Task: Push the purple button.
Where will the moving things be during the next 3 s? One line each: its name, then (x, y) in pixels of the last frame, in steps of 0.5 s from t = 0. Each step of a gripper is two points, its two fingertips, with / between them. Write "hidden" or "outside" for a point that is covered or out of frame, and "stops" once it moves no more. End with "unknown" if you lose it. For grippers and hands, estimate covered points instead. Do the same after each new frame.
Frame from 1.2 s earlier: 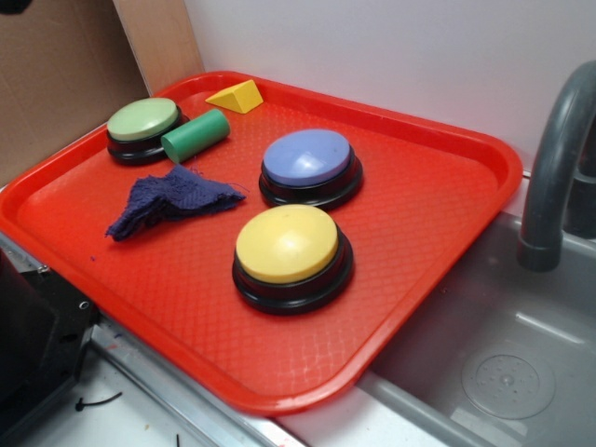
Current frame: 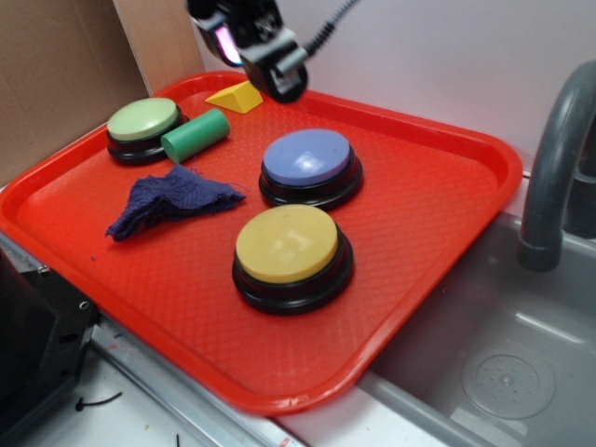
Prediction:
robot's right gripper: (249, 62)/(288, 85) (270, 104)/(321, 129) (281, 138)/(329, 162) (284, 149)/(331, 172) (258, 132)/(307, 156) (218, 105)/(272, 130) (196, 90)/(248, 112)

